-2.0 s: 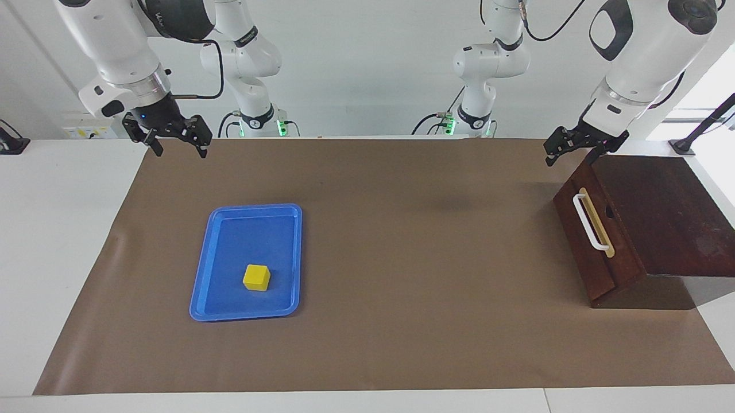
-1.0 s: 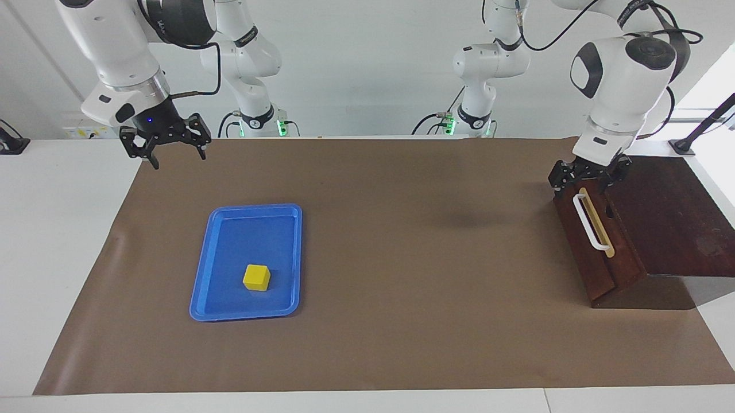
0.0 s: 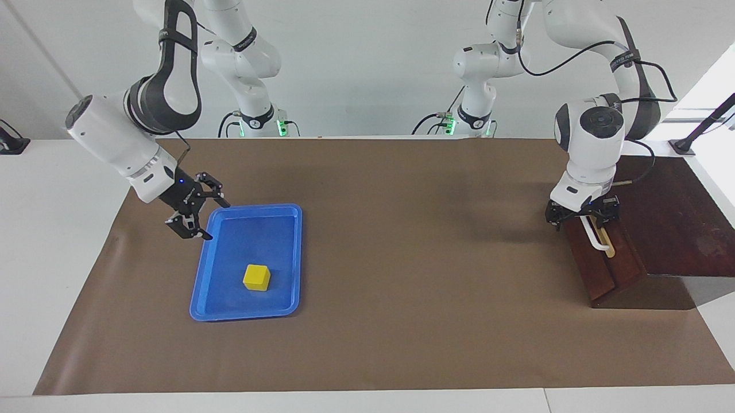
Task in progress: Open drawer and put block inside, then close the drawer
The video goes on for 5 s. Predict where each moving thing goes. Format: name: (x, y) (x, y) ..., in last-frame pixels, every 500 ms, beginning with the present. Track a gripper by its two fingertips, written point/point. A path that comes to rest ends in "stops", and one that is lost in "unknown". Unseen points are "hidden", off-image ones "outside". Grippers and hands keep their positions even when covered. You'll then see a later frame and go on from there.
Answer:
yellow block: (256, 278) (256, 278) (256, 278) (256, 278) (256, 278) (256, 278) (256, 277) (259, 276) (265, 273) (289, 259) (356, 230)
wooden drawer with white handle: (627, 225) (627, 225) (600, 225) (581, 225) stops
robot's left gripper: (560, 228)/(598, 226) (555, 234)/(592, 232) (525, 239)/(561, 234) (500, 238)/(534, 233) (502, 230)/(537, 223) (506, 217)/(531, 199) (494, 219)/(499, 192) (485, 230)/(484, 200) (474, 230)/(470, 199) (472, 229)/(462, 198) (455, 223)/(444, 193)
robot's right gripper: (215, 242)/(229, 212) (227, 264)/(238, 234) (234, 283)/(245, 252) (239, 287)/(249, 256) (240, 289)/(250, 259) (245, 288)/(254, 258) (246, 288)/(254, 258) (250, 285)/(257, 263) (258, 283)/(263, 266) (280, 269)/(283, 250) (355, 240)/(355, 220)

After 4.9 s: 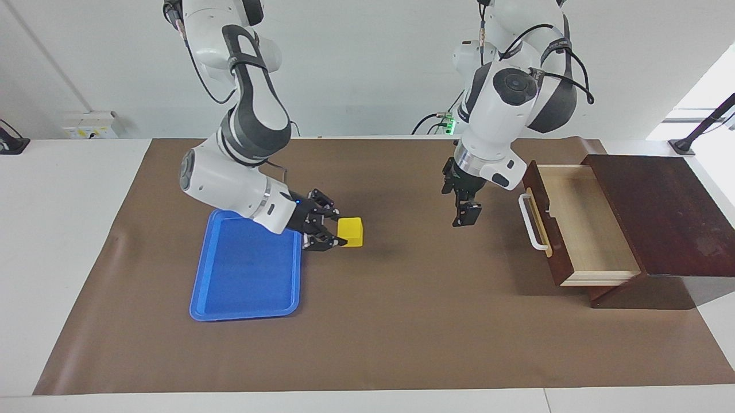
yellow block: (350, 232) (383, 221) (410, 214) (413, 214) (414, 213) (414, 213) (414, 214) (447, 207) (551, 195) (570, 203) (574, 210)
robot's left gripper: (459, 225)/(448, 195) (454, 224)/(442, 194) (435, 220)/(423, 191) (427, 222)/(416, 194) (425, 223)/(414, 196) (424, 222)/(418, 205) (423, 221)/(417, 205) (457, 214)/(450, 197) (566, 200)/(558, 181) (606, 210)/(597, 193) (585, 217)/(579, 200)
robot's right gripper: (343, 244)/(343, 224) (391, 228)/(389, 210) (410, 222)/(408, 204) (408, 224)/(406, 206) (411, 222)/(409, 205) (412, 221)/(409, 204) (409, 226)/(408, 201) (404, 230)/(403, 199) (349, 235)/(359, 201) (262, 247)/(284, 214) (184, 225)/(219, 198)

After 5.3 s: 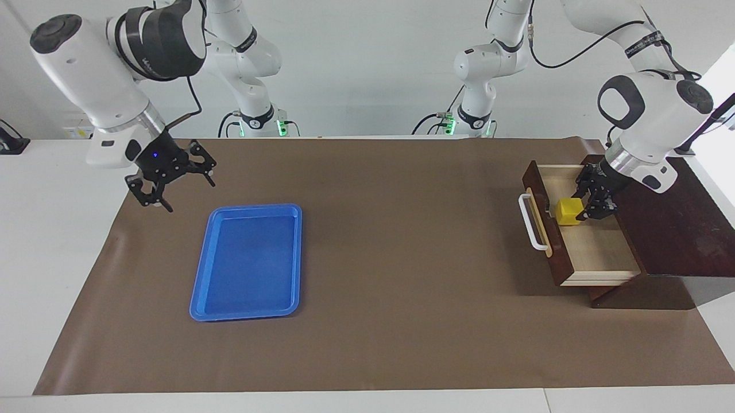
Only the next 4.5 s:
yellow block: (570, 211) (570, 212) (570, 212) (579, 213) (604, 213) hidden hidden hidden hidden hidden
wooden drawer with white handle: (579, 225) (579, 225) (579, 225) (587, 225) (612, 225) (626, 225) stops
robot's left gripper: (579, 218)/(574, 202) (595, 211)/(584, 183) (534, 220)/(526, 191) (550, 229)/(540, 200) (588, 227)/(573, 199) (609, 223)/(593, 196) (605, 215)/(601, 187) (573, 179)/(592, 159) (557, 170)/(585, 159) (555, 168)/(586, 160)
robot's right gripper: (165, 184)/(207, 167) (152, 134)/(195, 134) (151, 160)/(191, 162) (158, 169)/(197, 170) (157, 161)/(196, 162) (158, 168)/(197, 170) (154, 166)/(194, 168) stops

